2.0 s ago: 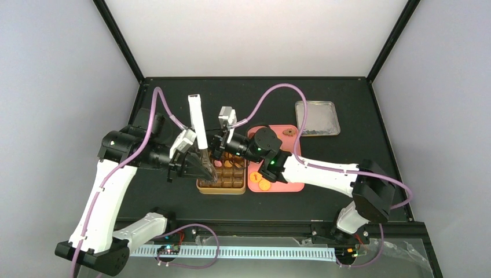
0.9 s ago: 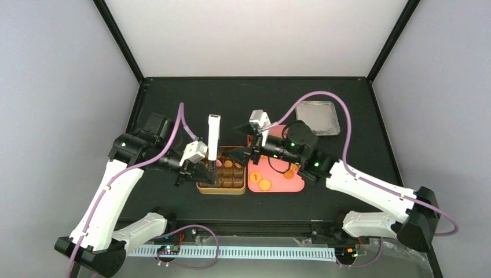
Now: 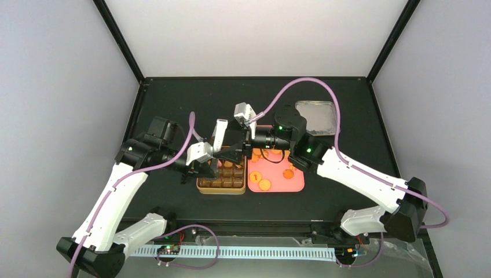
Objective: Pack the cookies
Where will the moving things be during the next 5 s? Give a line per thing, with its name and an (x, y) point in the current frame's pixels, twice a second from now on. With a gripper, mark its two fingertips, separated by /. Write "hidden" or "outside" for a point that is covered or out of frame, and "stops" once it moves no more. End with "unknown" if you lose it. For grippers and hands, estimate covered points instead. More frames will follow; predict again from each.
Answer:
white-handled tongs: (218, 147) (217, 149) (217, 150) (217, 151) (219, 152) (241, 150) (256, 144) (257, 138) stops
left gripper: (216, 172)/(214, 177) (216, 174)/(214, 180) (215, 175)/(213, 181) (214, 177)/(211, 182) (212, 173)/(210, 183) (201, 159)/(195, 172) (194, 149)/(182, 161) (193, 144)/(180, 157) stops
right gripper: (223, 143)/(215, 155) (218, 144)/(215, 155) (216, 146)/(214, 155) (216, 148)/(214, 156) (217, 151)/(218, 157) (236, 150)/(242, 154) (251, 146)/(258, 150) (251, 143)/(259, 146) stops

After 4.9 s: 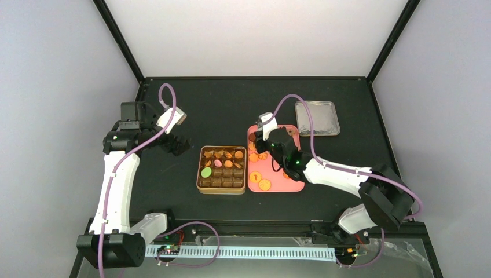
white-handled tongs: (259, 137) (265, 133) (270, 130) (271, 129) (264, 130) (241, 142) (230, 147) (225, 150) stops
round orange cookie: hidden hidden (268, 145) (268, 143) (254, 147) (231, 161) (221, 168) (217, 172) stops
right gripper: (254, 143)/(262, 146) (259, 140)/(266, 143) (263, 138)/(270, 141) (265, 134)/(272, 138) (258, 130)/(265, 135) (236, 141)/(243, 146) (225, 145)/(232, 150) (220, 147)/(228, 152) stops

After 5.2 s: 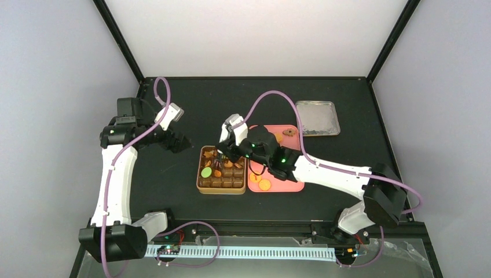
white-handled tongs: (222, 147) (215, 153) (212, 153) (208, 151) (229, 136) (273, 135) (287, 135) (288, 135) (283, 134) (248, 145) (227, 154)
round orange cookie: hidden hidden hidden hidden hidden (285, 154) (285, 154) (287, 152) (279, 152) (248, 164) (229, 173)
right gripper: (216, 146)/(227, 149) (210, 151)/(220, 154) (208, 152)/(217, 155) (203, 151)/(214, 154) (224, 135)/(234, 139) (269, 134)/(278, 138) (281, 135)/(291, 137) (282, 135)/(292, 137) (278, 134)/(287, 137) (245, 146)/(253, 146) (222, 155)/(231, 153)

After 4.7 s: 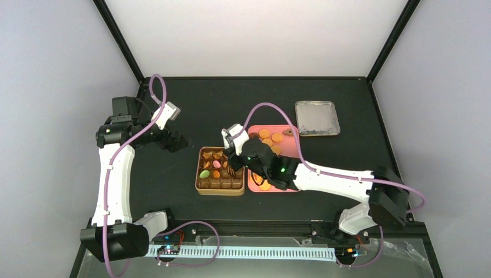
white-handled tongs: (229, 152) (225, 155) (225, 155) (226, 154) (245, 145) (269, 138) (284, 137) (291, 141) stops
right gripper: (225, 154)/(233, 152) (220, 156)/(229, 155) (220, 156)/(229, 154) (221, 155)/(231, 153) (240, 145)/(250, 145) (265, 138)/(274, 139) (279, 137)/(289, 139) (284, 140)/(295, 141) (284, 141)/(294, 142) (285, 141)/(294, 143) (288, 138)/(296, 141)

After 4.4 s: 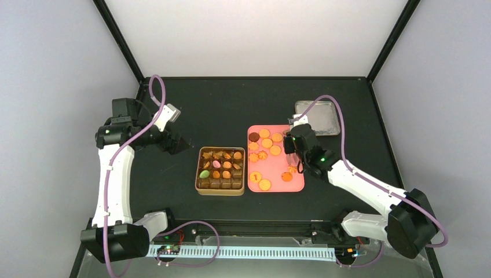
white-handled tongs: (291, 142) (293, 140) (295, 137) (297, 135) (258, 146) (238, 152) (234, 154) (232, 155) (245, 147) (259, 138) (266, 147)
round pink cookie: (292, 160) (292, 156) (291, 153) (291, 150) (254, 163) (238, 172) stops
right gripper: (285, 141)/(294, 143) (287, 139)/(296, 141) (290, 136)/(298, 139) (292, 134)/(300, 138) (254, 143)/(262, 146) (234, 151)/(242, 152) (230, 155)/(238, 154) (228, 156)/(236, 154) (240, 146)/(249, 147) (254, 136)/(263, 139) (261, 146)/(270, 148)

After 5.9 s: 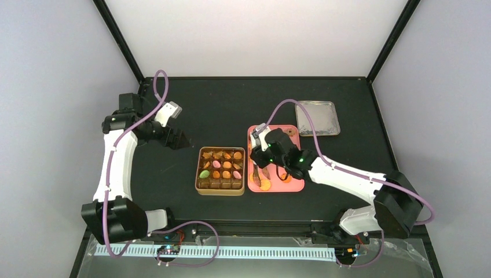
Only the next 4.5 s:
white-handled tongs: (257, 159) (257, 160) (258, 159) (261, 154) (268, 150) (282, 150) (289, 151) (290, 150) (290, 144) (286, 139)
flower-shaped orange cookie: hidden hidden hidden hidden hidden (292, 170) (292, 170) (291, 170) (289, 165) (283, 160)
right gripper: (251, 158)/(262, 157) (252, 160)/(262, 158) (254, 160)/(263, 158) (256, 156)/(266, 154) (263, 153)/(273, 152) (275, 151)/(286, 151) (282, 151)/(293, 151) (283, 150)/(292, 151) (283, 145)/(293, 147) (281, 140)/(290, 142)

